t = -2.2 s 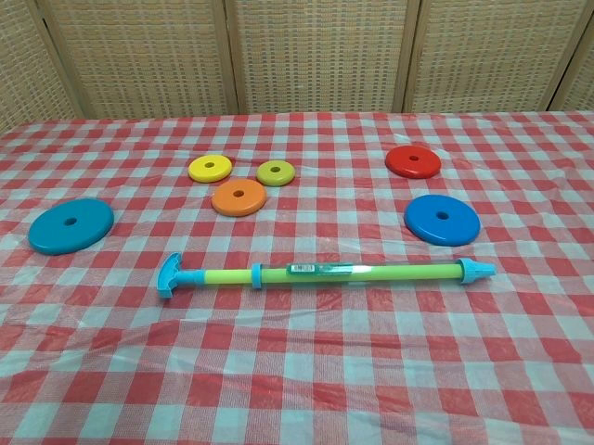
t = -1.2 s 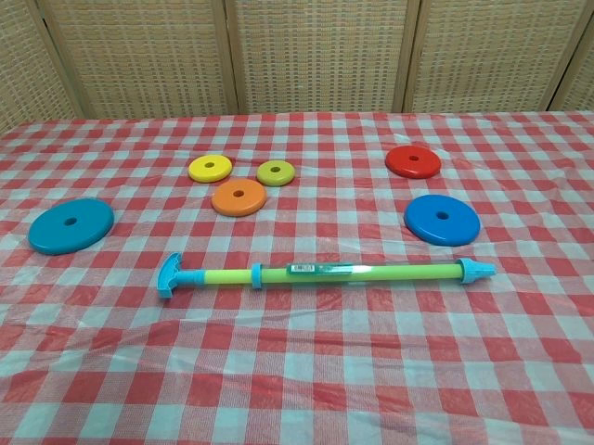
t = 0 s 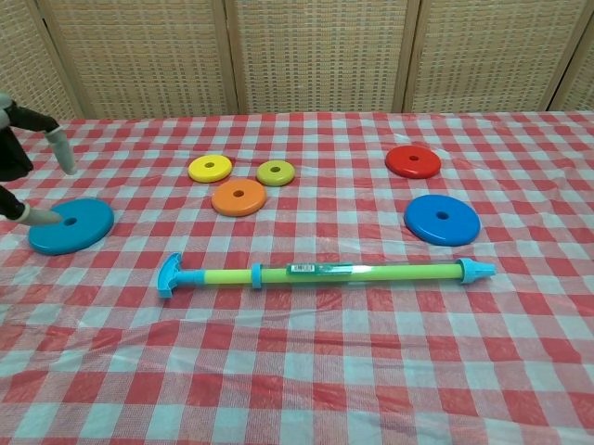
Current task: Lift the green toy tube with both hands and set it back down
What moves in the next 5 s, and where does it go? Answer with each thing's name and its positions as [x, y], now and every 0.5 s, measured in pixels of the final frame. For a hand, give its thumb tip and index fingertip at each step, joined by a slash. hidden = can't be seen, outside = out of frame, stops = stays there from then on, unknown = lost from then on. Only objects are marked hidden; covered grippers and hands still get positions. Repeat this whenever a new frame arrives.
green toy tube with blue ends: [327, 273] [327, 273] [327, 273] [327, 273] [327, 273] [329, 273] [329, 253] [305, 202] [262, 170] [245, 149] [232, 138]
left robot hand: [60, 219]/[71, 172] [136, 243]/[148, 202] [172, 264]/[180, 227] [194, 282]/[202, 249] [205, 286]/[211, 261] [209, 286]/[213, 267] [203, 260]/[206, 244] [176, 212]/[180, 195] [137, 180]/[141, 162] [125, 162]/[128, 145] [113, 155]/[115, 137]

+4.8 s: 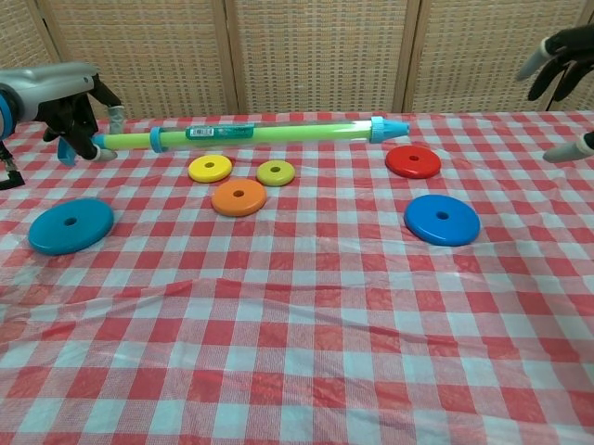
green toy tube with blue ends: [233, 136] [230, 139] [234, 139] [238, 148] [243, 152] [253, 157] [274, 161] [287, 162] [288, 164] [291, 165] [295, 164]
left robot hand: [116, 155]/[117, 137] [110, 155]/[113, 137] [113, 155]/[115, 137] [117, 161]/[120, 143] [121, 161]/[123, 144] [130, 164]/[134, 148] [152, 170]/[155, 153] [163, 172]/[166, 156] [160, 172]/[163, 155] [153, 171]/[157, 154] [139, 171]/[142, 154]
right robot hand: [545, 157]/[518, 78] [495, 155]/[473, 88] [471, 177]/[447, 112] [457, 191]/[433, 128] [438, 196]/[417, 140] [425, 188]/[410, 146] [421, 186]/[408, 148] [421, 186]/[411, 155] [423, 187]/[419, 160] [437, 188]/[434, 163] [459, 186]/[457, 161]

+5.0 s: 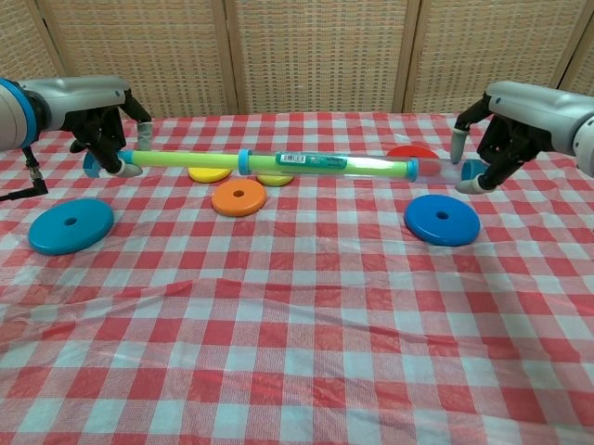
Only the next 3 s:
green toy tube with blue ends: [294, 164] [301, 156] [311, 147] [319, 149] [331, 170] [346, 248] [346, 248]
left robot hand: [141, 172]/[144, 154] [117, 171]/[120, 153] [103, 167]/[105, 149] [100, 167]/[104, 150] [103, 176]/[115, 146] [89, 199]/[134, 114] [65, 182]/[99, 71]
right robot hand: [457, 187]/[455, 162] [494, 170]/[493, 146] [529, 159]/[528, 135] [547, 161]/[546, 138] [561, 169]/[553, 133] [574, 196]/[548, 108] outside

